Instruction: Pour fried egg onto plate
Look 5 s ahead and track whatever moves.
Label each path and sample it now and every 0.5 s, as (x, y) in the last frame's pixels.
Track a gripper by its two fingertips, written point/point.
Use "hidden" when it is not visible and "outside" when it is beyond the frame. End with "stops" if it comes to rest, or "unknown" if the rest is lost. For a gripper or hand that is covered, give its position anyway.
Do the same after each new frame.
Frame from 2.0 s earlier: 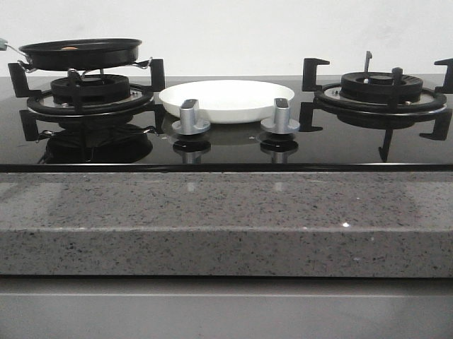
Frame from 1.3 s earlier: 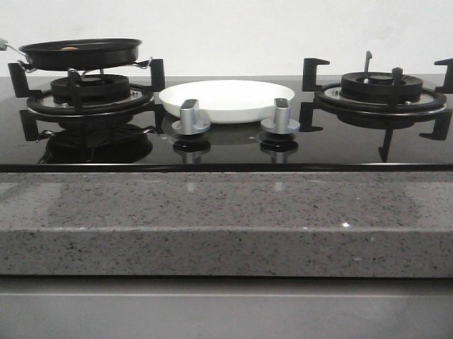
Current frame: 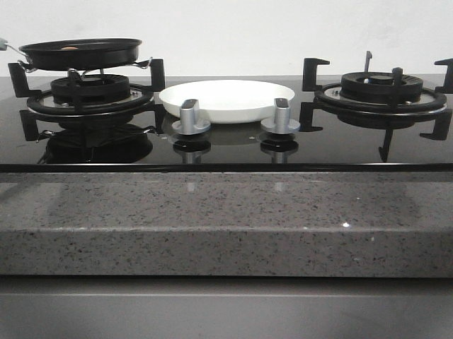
white plate: (226, 100) (226, 100) (226, 100) (226, 100) (226, 100) (226, 100) (226, 100) (227, 100) (230, 95) (242, 71) hidden
robot's right gripper: outside outside outside outside (297, 39)/(325, 45) (283, 79)/(307, 82) (290, 79)/(309, 82) (285, 89)/(304, 93) (292, 92)/(293, 92) (308, 37)/(309, 38) outside

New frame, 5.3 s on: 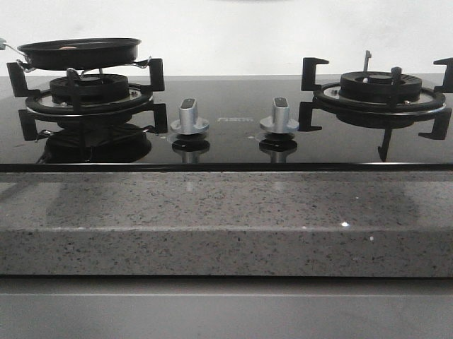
white plate: hidden (242, 87) (241, 100) stops
robot's right gripper: outside (328, 76)/(330, 76) (324, 83)/(326, 83) stops

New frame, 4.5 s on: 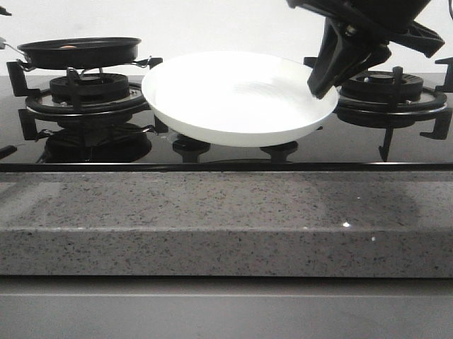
black frying pan: (79, 54) (79, 53) (80, 47) (88, 24) (120, 1) (171, 0) (205, 0) (211, 0) (171, 7) (81, 25) (84, 45)
fried egg: (75, 52) (75, 52) (76, 47) (85, 24) (120, 2) (169, 1) (204, 0) (231, 43) (248, 103) stops

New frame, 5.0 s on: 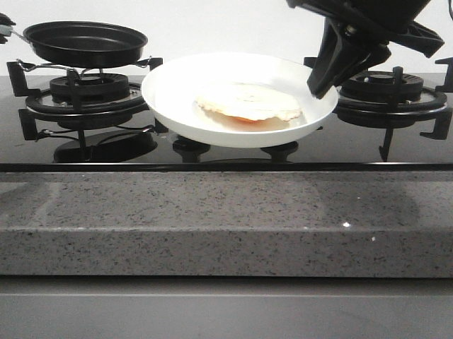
white plate: (239, 100) (239, 100) (239, 100) (239, 100) (239, 100) (239, 100) (238, 100) (228, 93) (219, 90) (217, 102) (217, 102)
fried egg: (248, 103) (248, 103) (248, 103) (248, 103) (248, 103) (248, 103) (247, 103) (232, 93) (220, 89) (220, 103) (220, 103)
robot's right gripper: (323, 82)/(325, 83) (323, 82)/(325, 83) (323, 83)/(325, 84) (323, 83)/(325, 84) (323, 83)/(325, 84) (323, 83)/(325, 84) (322, 83)/(324, 84) (295, 11)/(297, 12) (289, 83)/(291, 84) (289, 63)/(310, 68) outside

